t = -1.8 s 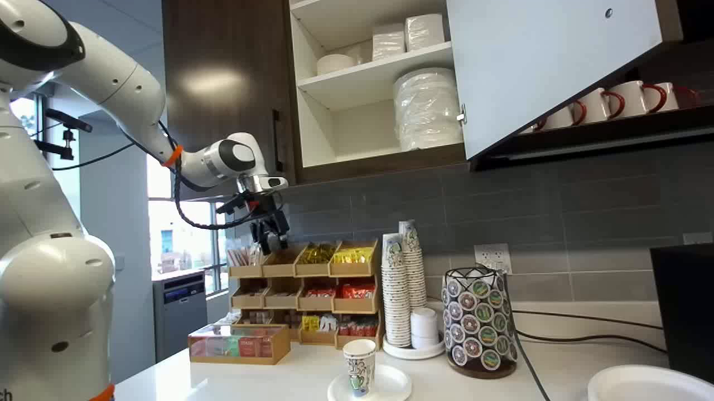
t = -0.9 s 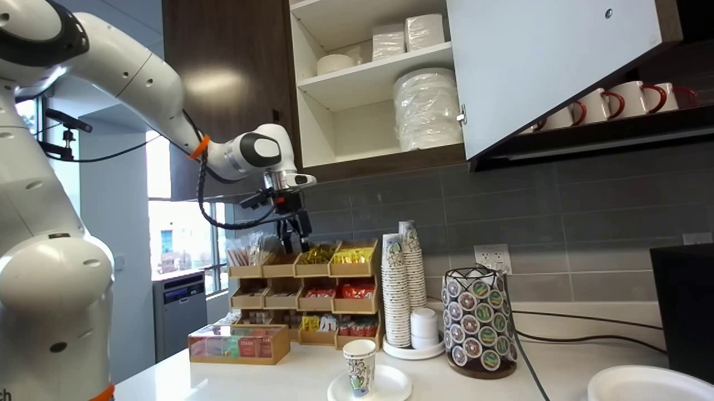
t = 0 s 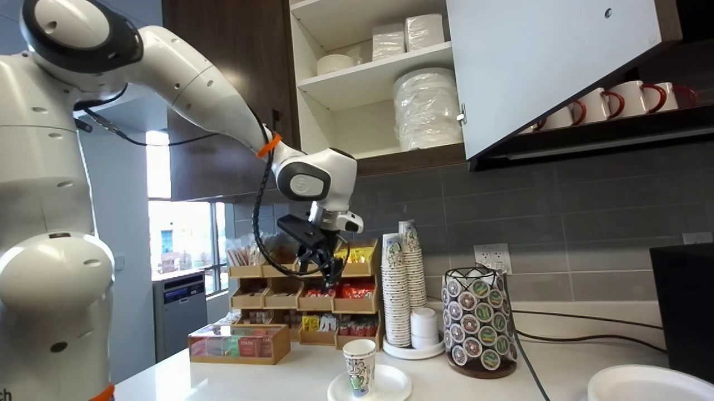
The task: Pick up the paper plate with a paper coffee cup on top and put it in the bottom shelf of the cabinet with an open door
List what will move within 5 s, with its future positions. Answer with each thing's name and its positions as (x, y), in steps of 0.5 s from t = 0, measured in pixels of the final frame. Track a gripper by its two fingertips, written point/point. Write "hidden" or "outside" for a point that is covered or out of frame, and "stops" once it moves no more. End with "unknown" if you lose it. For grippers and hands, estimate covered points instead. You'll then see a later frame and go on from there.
gripper: (323, 293)/(303, 276) (325, 293)/(304, 277) (343, 312)/(323, 292) (368, 342)/(349, 316) (374, 355)/(356, 327) (375, 358)/(356, 329) (386, 380)/(366, 350) (399, 399)/(378, 369) outside/(384, 381) outside/(387, 388) outside/(389, 393)

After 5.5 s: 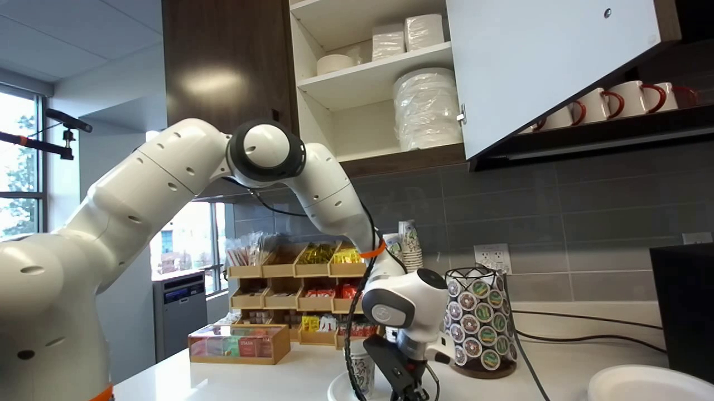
white paper plate: (369, 388) (369, 387) (369, 387) (369, 386) (364, 375) (358, 364) (355, 352) (349, 330) (343, 300) (341, 292) (337, 270)
patterned paper coffee cup: (360, 368) (360, 367) (360, 366) (360, 365) (357, 355) (354, 345) (351, 331) (346, 309) (339, 282) (337, 274) (332, 251)
gripper: outside outside outside (396, 400)/(395, 398) (391, 389)/(391, 388) (387, 376)/(386, 375) (384, 364)/(384, 362) (381, 339)/(380, 338) (373, 307)/(372, 306) (370, 299)/(369, 298) (369, 277)/(368, 276)

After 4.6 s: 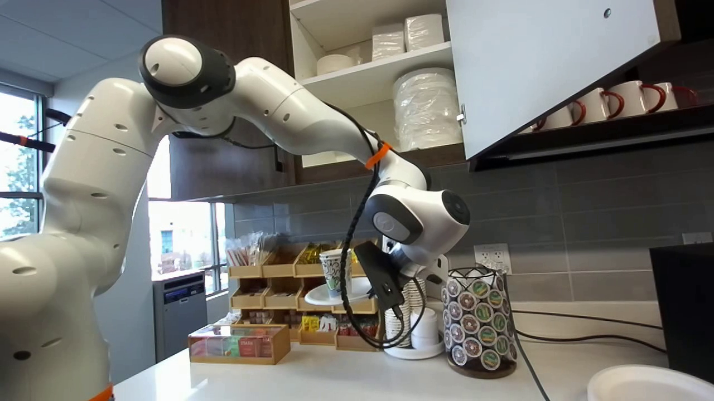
white paper plate: (340, 291) (337, 265) (329, 238) (319, 221) (315, 212) (314, 193) (313, 169) (313, 156) (314, 151) (316, 140) (321, 139)
patterned paper coffee cup: (337, 273) (331, 246) (324, 219) (314, 199) (311, 190) (306, 172) (301, 150) (301, 137) (301, 132) (303, 122) (309, 121)
gripper: (370, 298)/(370, 297) (368, 271)/(367, 270) (359, 242)/(358, 241) (350, 221)/(349, 220) (345, 209)/(345, 208) (346, 195)/(345, 194) (338, 167)/(337, 166) (337, 151)/(337, 150) (338, 150)/(338, 149) (337, 136)/(337, 135) (350, 139)/(349, 138)

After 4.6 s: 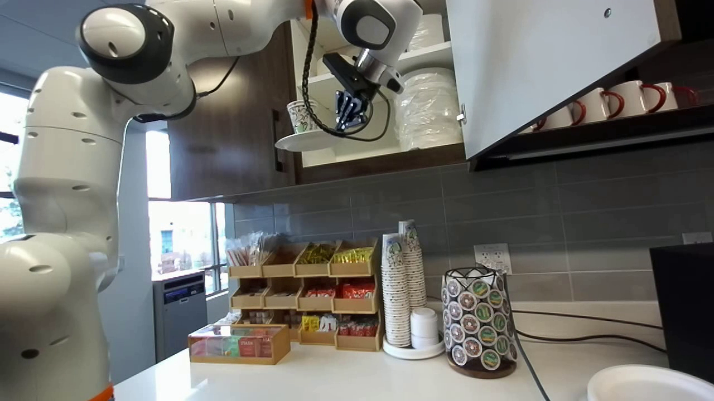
white paper plate: (316, 138) (322, 140) (328, 141) (334, 143) (340, 146) (346, 150) (350, 154) stops
patterned paper coffee cup: (303, 120) (311, 121) (318, 123) (325, 124) (333, 127) (339, 131) (344, 135) stops
gripper: (338, 135)/(338, 135) (352, 139)/(351, 139) (352, 139)/(352, 138) (353, 139)/(352, 138) (358, 142)/(358, 141) (363, 145)/(363, 144) (366, 149)/(365, 148) (364, 152)/(364, 151) (364, 152)/(362, 149) (371, 148)/(364, 137) (379, 137)/(367, 125)

